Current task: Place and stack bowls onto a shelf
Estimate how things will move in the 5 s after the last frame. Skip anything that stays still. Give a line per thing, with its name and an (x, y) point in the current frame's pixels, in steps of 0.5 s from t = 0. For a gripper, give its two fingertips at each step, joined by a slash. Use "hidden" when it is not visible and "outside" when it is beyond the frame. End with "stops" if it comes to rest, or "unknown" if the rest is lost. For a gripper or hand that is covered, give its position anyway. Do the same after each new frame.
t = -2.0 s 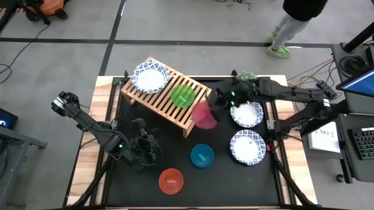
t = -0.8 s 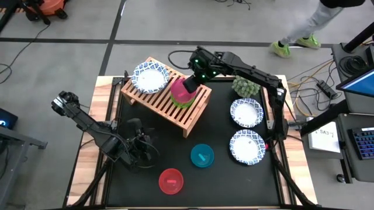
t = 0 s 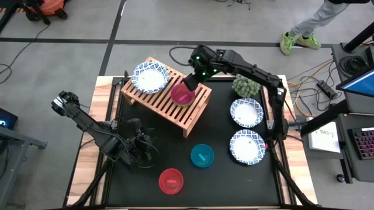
blue bowl: (202, 156) (202, 156) (202, 156) (202, 156) (203, 156) (203, 157) (203, 155) (197, 133) (187, 93) (183, 92) (183, 94)
left gripper: (154, 130)/(157, 143) (156, 134)/(159, 146) (158, 143)/(160, 156) (160, 147)/(161, 159) (160, 147)/(161, 159) (161, 146)/(162, 157) stops
right gripper: (185, 85)/(193, 91) (188, 111)/(198, 116) (199, 152)/(210, 153) (205, 153)/(214, 159) (207, 155)/(213, 160) (208, 157)/(212, 161) (208, 155)/(210, 157) (202, 130)/(205, 132) (195, 94)/(197, 96) (190, 91)/(193, 93) (188, 88)/(194, 92)

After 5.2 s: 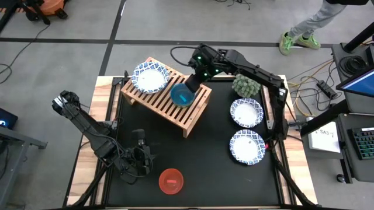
blue-and-white patterned bowl: (248, 147) (248, 147) (248, 147) (248, 147) (238, 149) (225, 153) (213, 156) (203, 160) (196, 164) (196, 165) (193, 168)
left gripper: (161, 143)/(162, 155) (160, 143)/(162, 155) (160, 143)/(162, 155) (160, 144)/(162, 155) (163, 148)/(164, 159) (166, 153)/(166, 165) (170, 158)/(168, 170) (176, 159)/(173, 171) (182, 158)/(179, 170) (184, 161)/(182, 168) (180, 166)/(180, 168)
right gripper: (188, 86)/(195, 92) (194, 105)/(203, 111) (213, 138)/(221, 144) (225, 150)/(233, 156) (223, 155)/(229, 160) (219, 158)/(223, 162) (215, 162)/(216, 164) (210, 167)/(210, 169) (206, 171)/(206, 173) (205, 169)/(205, 174) (207, 164)/(210, 173)

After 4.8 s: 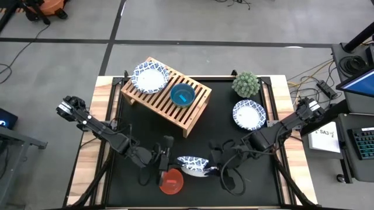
blue-and-white patterned bowl: (196, 166) (189, 171) (175, 138) (161, 106) (147, 73) (149, 75) stops
left gripper: (183, 164)/(182, 166) (176, 169)/(176, 171) (167, 139)/(167, 142) (157, 110)/(158, 112) (147, 81)/(148, 83) (148, 84)/(150, 85) (147, 84)/(152, 87) (145, 84)/(153, 90) (143, 86)/(152, 92) (141, 87)/(151, 94) (142, 97)/(149, 105)
right gripper: (204, 167)/(205, 174) (212, 160)/(219, 171) (211, 160)/(218, 170) (210, 159)/(217, 170) (209, 159)/(216, 169) stops

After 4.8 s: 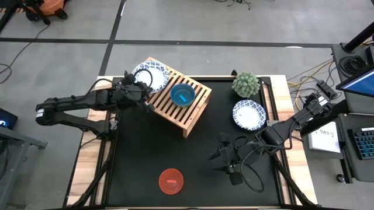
orange bowl: (171, 181) (171, 181) (171, 181) (171, 181) (171, 181) (171, 181) (174, 167) (177, 144) (179, 106) (181, 91) (183, 92)
left gripper: (140, 88)/(151, 95) (144, 111)/(147, 119) (147, 134)/(144, 143) (159, 159)/(150, 168) (168, 173)/(159, 181) (169, 180)/(161, 186) (168, 167)/(164, 171) (169, 145)/(167, 147) (173, 109)/(171, 112) (176, 95)/(174, 97) (178, 94)/(175, 98)
right gripper: (207, 159)/(214, 170) (208, 156)/(213, 167) (208, 153)/(212, 163) (207, 151)/(210, 162) (209, 152)/(212, 162) (212, 153)/(220, 163) stops

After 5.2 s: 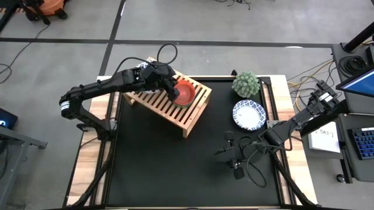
blue-and-white patterned bowl: (249, 115) (249, 115) (249, 115) (249, 115) (249, 115) (237, 126) (223, 141) (209, 155) (205, 158) (204, 161) (197, 155)
left gripper: (178, 94)/(174, 100) (177, 96)/(172, 107) (169, 121)/(163, 134) (157, 146)/(147, 156) (155, 153)/(144, 163) (162, 154)/(153, 165) (171, 155)/(164, 167) (180, 156)/(175, 169) (193, 156)/(189, 166) (194, 160)/(192, 164) (185, 152)/(184, 155)
right gripper: (214, 154)/(221, 164) (214, 154)/(221, 164) (214, 152)/(221, 162) (230, 129)/(237, 137) (236, 119)/(240, 129) (231, 129)/(233, 138) (224, 145)/(225, 150) (217, 160)/(217, 162) (214, 162)/(214, 165) (213, 162)/(213, 166) (214, 158)/(217, 167)

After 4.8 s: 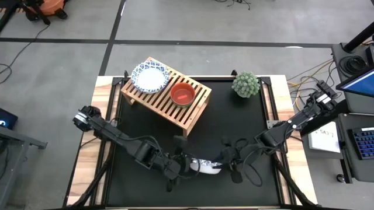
blue-and-white patterned bowl: (203, 166) (187, 140) (162, 97) (145, 71) (143, 70) (145, 73) (147, 76) stops
left gripper: (193, 163)/(193, 165) (173, 137)/(172, 139) (149, 101)/(150, 103) (137, 77)/(139, 79) (137, 76)/(141, 79) (139, 80)/(145, 85) (141, 88)/(150, 96) (150, 118)/(154, 127) (150, 125)/(150, 130) (147, 123)/(146, 125) (146, 126)/(146, 128)
right gripper: (212, 161)/(213, 168) (218, 154)/(224, 164) (216, 155)/(226, 165) (213, 157)/(224, 167) (213, 157)/(224, 167) (213, 157)/(224, 167) (213, 157)/(224, 167) (219, 150)/(228, 162) (227, 137)/(233, 149) (233, 129)/(237, 140) (237, 126)/(240, 136)

